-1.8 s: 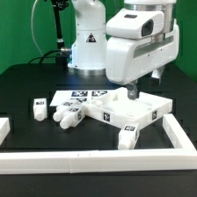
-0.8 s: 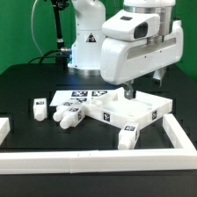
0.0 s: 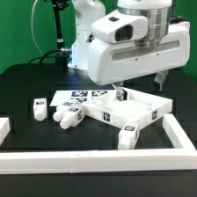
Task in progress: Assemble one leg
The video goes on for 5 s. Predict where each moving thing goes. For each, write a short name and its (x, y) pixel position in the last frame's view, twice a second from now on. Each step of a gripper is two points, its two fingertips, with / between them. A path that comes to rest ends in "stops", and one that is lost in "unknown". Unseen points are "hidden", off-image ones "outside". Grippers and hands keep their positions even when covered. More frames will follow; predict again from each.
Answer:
white table leg with tags: (129, 136) (129, 136) (129, 136) (129, 136) (129, 136) (130, 136) (119, 131) (92, 119) (74, 124) (56, 128) (42, 132)
gripper: (125, 99)/(153, 92) (120, 114)/(154, 109) (121, 117)/(155, 112) (120, 128)/(154, 124) (112, 134)/(145, 132) (118, 138)/(145, 136) (114, 135)/(128, 133) (87, 115)/(101, 112) (86, 117)/(101, 114) (49, 126)/(62, 124) (33, 131)/(47, 129)

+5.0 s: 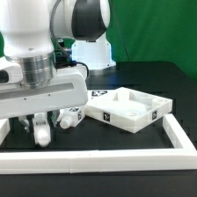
white square tabletop: (128, 108) (128, 108) (128, 108) (128, 108) (128, 108) (128, 108) (128, 108) (133, 110) (135, 107) (132, 99) (129, 104)
gripper: (33, 131)/(47, 129) (34, 125)/(64, 119) (63, 105)/(93, 100) (70, 106)/(99, 102) (95, 110)/(119, 104) (104, 114)/(128, 107) (99, 123)/(122, 117) (105, 121)/(116, 119) (106, 115)/(108, 115) (92, 100)/(94, 99) (90, 105)/(92, 104)

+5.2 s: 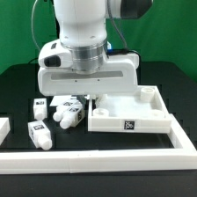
white square tabletop: (128, 110) (129, 119) (131, 127) (133, 134) (134, 135) stops
gripper: (89, 108)/(92, 108) (91, 117)/(94, 117) (90, 135)/(93, 135) (91, 138)/(93, 138) (91, 140)/(94, 140) (81, 140)/(104, 139) (68, 110)/(99, 111) (66, 110)/(96, 111) (44, 109)/(73, 112) (51, 115)/(78, 119) (55, 121)/(83, 124)

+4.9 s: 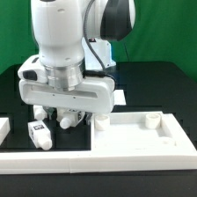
white table leg with tags: (73, 116) (71, 116) (75, 107) (82, 87) (110, 87) (114, 86) (124, 83) (129, 83) (122, 85) (129, 86) (135, 89)
gripper: (56, 120)/(83, 123) (60, 122)/(77, 124) (66, 118)/(78, 120) (74, 94)/(86, 96) (101, 92)/(113, 94) (105, 92)/(117, 94) (120, 88)/(133, 88) (126, 88)/(138, 87) (124, 90)/(133, 87) (146, 89)/(147, 85) (148, 91)/(144, 86)

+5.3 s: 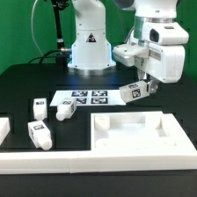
white table leg with tags: (136, 91) (131, 95) (138, 96) (140, 96) (139, 97) (142, 100) stops
gripper: (150, 91)/(144, 87) (144, 94)/(136, 91) (147, 95)/(139, 92) (150, 92)/(141, 90) (152, 95)/(143, 94) (154, 98)/(145, 97) (162, 94)/(143, 92) (165, 78)/(150, 76) (160, 80)/(153, 77) (152, 84)/(163, 78) (148, 84)/(166, 79)

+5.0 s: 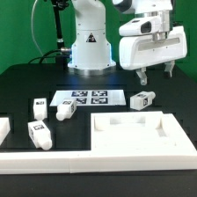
gripper: (148, 84)/(166, 79) (136, 86)/(162, 82) (139, 85)/(165, 83) (130, 87)/(153, 88) (127, 86)/(150, 87) (125, 89)/(147, 91) (124, 89)/(144, 93) (125, 92)/(145, 96) (126, 97)/(145, 102) (127, 97)/(146, 103) (133, 100)/(142, 102)

